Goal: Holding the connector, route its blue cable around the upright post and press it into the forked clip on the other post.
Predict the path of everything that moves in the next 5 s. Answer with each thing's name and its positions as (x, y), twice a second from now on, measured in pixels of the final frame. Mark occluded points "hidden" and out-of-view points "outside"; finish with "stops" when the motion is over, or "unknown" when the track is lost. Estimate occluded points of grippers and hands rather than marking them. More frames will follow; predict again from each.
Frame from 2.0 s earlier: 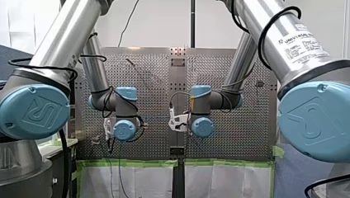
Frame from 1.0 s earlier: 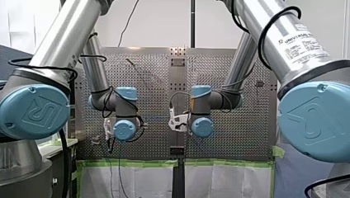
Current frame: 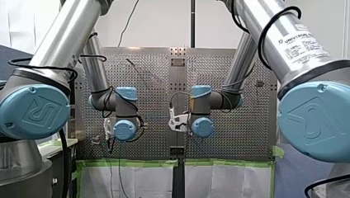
robot's left gripper: (137, 121) (137, 121) (137, 121) (137, 121) (137, 121) (137, 121) (138, 120) (138, 120) (136, 129) (136, 131) (136, 120)
robot's right gripper: (188, 117) (188, 117) (188, 117) (188, 117) (188, 117) (188, 117) (188, 117) (188, 117) (189, 119) (189, 114) (183, 100)

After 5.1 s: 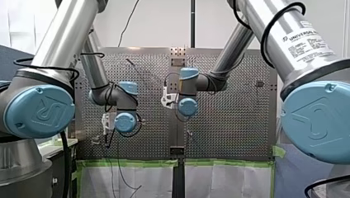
blue cable with connector: (126, 143) (124, 134) (123, 122) (124, 111) (121, 102) (120, 101) (120, 104) (121, 108) (123, 112) (126, 116) (131, 118)
robot's left gripper: (134, 118) (126, 104) (125, 84) (121, 61) (115, 40) (112, 43) (107, 52) (114, 61) (116, 72) (119, 77) (120, 78)
robot's right gripper: (182, 96) (179, 78) (176, 65) (172, 58) (169, 49) (168, 46) (168, 56) (169, 64) (169, 72) (167, 86) (171, 102)

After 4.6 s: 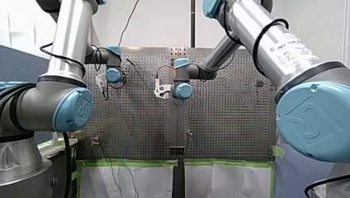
blue cable with connector: (127, 117) (132, 119) (134, 118) (135, 118) (137, 119) (138, 120) (138, 120) (139, 119) stops
robot's right gripper: (168, 91) (173, 104) (180, 125) (183, 141) (192, 163) (201, 173) (206, 164) (209, 150) (211, 138) (211, 135) (214, 145)

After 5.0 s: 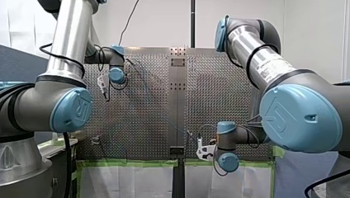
robot's left gripper: (121, 80) (122, 80) (123, 81) (122, 86) (122, 89) (123, 91) (122, 101) (119, 105) (134, 105) (128, 100) (120, 97)

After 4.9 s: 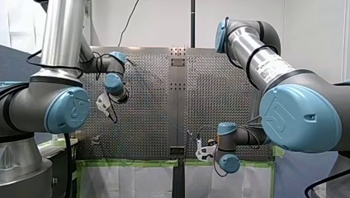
robot's left gripper: (122, 99) (116, 84) (112, 59) (116, 43) (118, 46) (122, 53) (122, 53) (129, 52) (141, 52) (154, 62) (155, 74)

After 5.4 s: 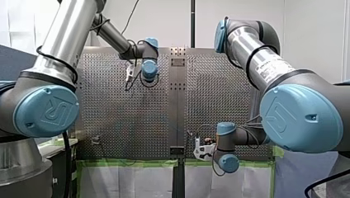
robot's left gripper: (149, 78) (140, 77) (138, 75) (138, 81) (140, 90) (143, 100) (148, 111) (153, 116) (159, 126) (164, 131) (171, 140)

